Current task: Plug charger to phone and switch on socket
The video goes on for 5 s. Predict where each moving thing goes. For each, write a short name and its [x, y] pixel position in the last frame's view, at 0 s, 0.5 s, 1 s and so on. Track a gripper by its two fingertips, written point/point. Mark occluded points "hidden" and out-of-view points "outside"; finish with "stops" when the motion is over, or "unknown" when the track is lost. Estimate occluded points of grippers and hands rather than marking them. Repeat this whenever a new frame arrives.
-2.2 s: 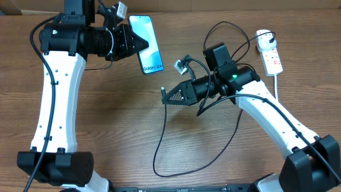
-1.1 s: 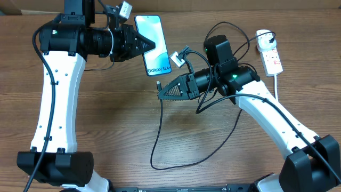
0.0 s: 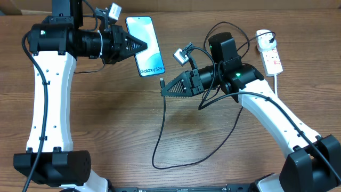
Galaxy S24+ phone: [145, 46] [146, 46] [150, 44] [152, 44] stops
robot's left gripper: [145, 46]/[145, 46] [146, 45]/[146, 45] [151, 44]/[151, 44] stops

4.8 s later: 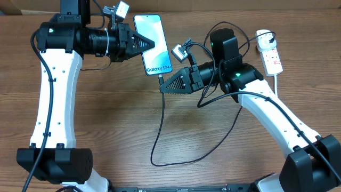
Galaxy S24+ phone: [153, 45] [153, 46] [153, 47] [153, 48] [152, 48] [152, 48] [151, 49] [147, 47] [145, 46] [144, 45] [141, 44]
black charger cable plug: [161, 81] [161, 81] [161, 81] [161, 82] [161, 82] [160, 83] [158, 83] [156, 81] [154, 79] [154, 78] [151, 76]
robot's left gripper: [153, 45]/[153, 45] [153, 46]/[153, 46] [153, 46]/[153, 46] [152, 48]/[152, 48] [152, 49]/[152, 49] [152, 49]/[152, 49] [154, 48]/[154, 48] [146, 49]/[146, 48] [145, 45]/[145, 45] [144, 45]/[144, 45] [141, 44]/[141, 44]
robot's right gripper: [162, 90]/[162, 90] [162, 89]/[162, 89] [162, 89]/[162, 89] [161, 90]/[161, 90] [161, 90]/[161, 90] [161, 88]/[161, 88] [160, 85]/[160, 86] [160, 85]/[160, 86] [160, 85]/[160, 86] [159, 84]/[160, 85] [158, 82]/[170, 90]

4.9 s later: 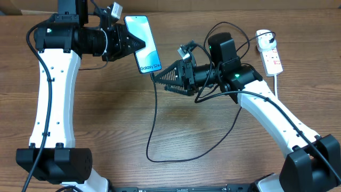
Galaxy S24+ phone: [143, 44] [132, 42] [125, 42] [124, 42] [134, 47] [148, 53] [158, 56] [163, 59] [169, 57] [175, 59] [177, 61]
black charger cable plug: [152, 77] [143, 74] [138, 73] [137, 72] [145, 77] [156, 82] [164, 85] [167, 87] [173, 85] [178, 84] [180, 85]
robot's left gripper: [143, 45]/[143, 44] [133, 43]/[133, 43] [125, 42]/[125, 42] [124, 42]/[124, 42] [133, 51]/[133, 51] [149, 55]/[149, 55] [158, 57]/[158, 57] [162, 60]/[162, 60] [170, 57]/[170, 57] [175, 60]/[175, 60] [177, 62]/[177, 61]
robot's right gripper: [157, 81]/[166, 87] [163, 91]/[177, 98] [173, 92]/[193, 99] [188, 89]/[212, 95] [216, 83]/[239, 93] [226, 83]/[250, 94] [225, 80]/[250, 91] stops

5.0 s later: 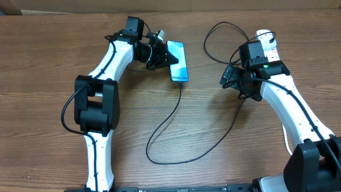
Galaxy S24+ phone: [177, 61] [177, 60] [178, 62] [182, 63] [180, 62] [180, 59] [182, 59] [183, 62] [183, 65] [182, 67] [179, 68]
black charger cable plug: [180, 85] [181, 84] [182, 86] [184, 87] [183, 85] [185, 81] [187, 82] [188, 84] [185, 87] [184, 88] [181, 89]
robot's left gripper: [177, 62]/[177, 61] [177, 61]/[177, 61] [177, 62]/[177, 62] [180, 64]/[181, 63] [179, 62]/[179, 62] [180, 58]/[180, 58] [182, 58]/[182, 58] [183, 62]/[183, 62] [178, 64]/[180, 63] [174, 68]/[177, 67] [170, 70]/[173, 69]

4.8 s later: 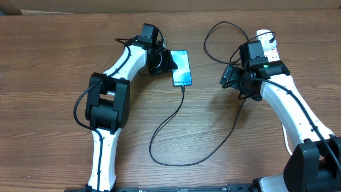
Galaxy S24+ phone: [181, 68] [175, 69] stops
black charger cable plug: [183, 89] [177, 90] stops
robot's left gripper: [172, 69]/[175, 68] [165, 70]/[169, 68] [158, 70]/[165, 68] [147, 44]/[155, 42] [127, 24]/[154, 21] [98, 58]/[133, 54] [89, 95]/[121, 87] [89, 98]/[121, 90] stops
robot's right gripper: [226, 80]/[250, 91] [226, 80]/[250, 91] [226, 80]/[250, 91] [226, 80]/[250, 91] [226, 80]/[250, 91] [220, 82]/[243, 93] [202, 79]/[222, 90] [256, 45]/[279, 62] [308, 41]/[327, 65] [322, 40]/[339, 66] [325, 34]/outside

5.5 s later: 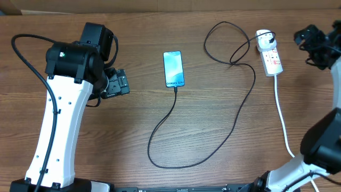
robot's right gripper: [296, 34]/[314, 52] [290, 44]/[308, 60] [279, 48]/[299, 62] [280, 47]/[299, 60] [279, 49]/[297, 62] [277, 49]/[295, 62] [277, 50]/[295, 62] [275, 51]/[294, 64] [280, 49]/[299, 63] [282, 47]/[299, 61] [278, 49]/[295, 63]

